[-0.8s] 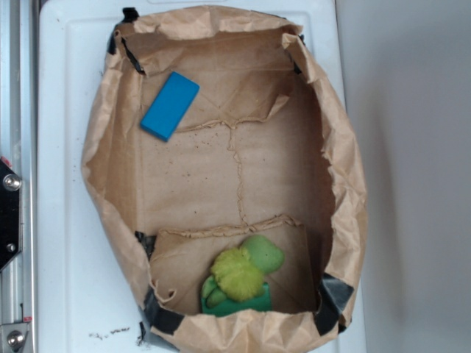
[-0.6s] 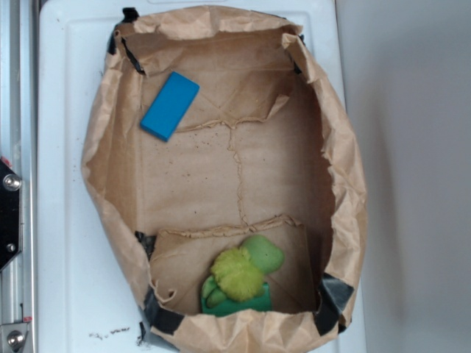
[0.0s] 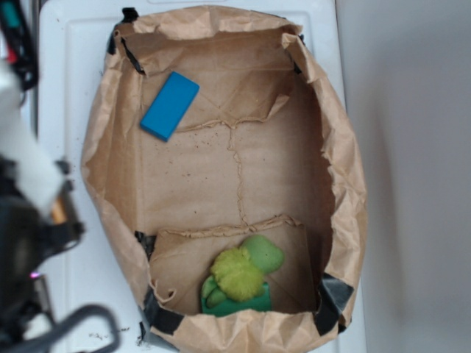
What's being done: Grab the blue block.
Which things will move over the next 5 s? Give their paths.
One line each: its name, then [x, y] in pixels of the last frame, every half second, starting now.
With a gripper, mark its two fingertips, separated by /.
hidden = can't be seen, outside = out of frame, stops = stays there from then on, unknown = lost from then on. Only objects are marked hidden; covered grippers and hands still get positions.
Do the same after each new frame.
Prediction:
black robot gripper: [33, 224]/[35, 275] [133, 181]/[153, 238] [164, 161]/[198, 212] [190, 141]/[236, 186] [196, 121]/[245, 154] [199, 100]/[243, 135] [183, 99]/[228, 127] [177, 81]/[219, 111] [169, 74]/[208, 106] [164, 73]/[203, 106] [165, 71]/[202, 103]

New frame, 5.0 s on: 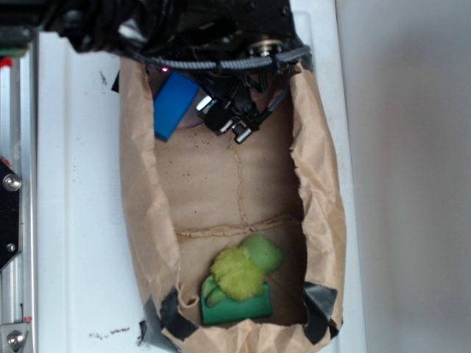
blue rectangular block: [170, 106] [170, 106] [170, 106] [170, 106] [170, 106] [171, 107] [172, 109] [176, 115] [167, 119] [154, 117] [143, 135]
black robot gripper: [165, 71]/[202, 103] [165, 83]/[196, 116] [163, 85]/[192, 120] [161, 88]/[195, 122] [158, 91]/[193, 123] [155, 92]/[191, 125] [160, 95]/[191, 125] [166, 100]/[190, 126] [157, 103]/[180, 129] [144, 101]/[168, 127] [132, 119]/[157, 146]

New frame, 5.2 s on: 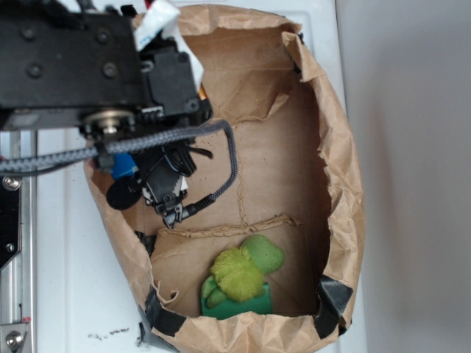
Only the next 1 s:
blue rectangular block: [138, 146] [182, 176] [194, 180]
black robot gripper: [128, 131]/[153, 158] [173, 158]/[197, 189] [185, 161]/[208, 195]

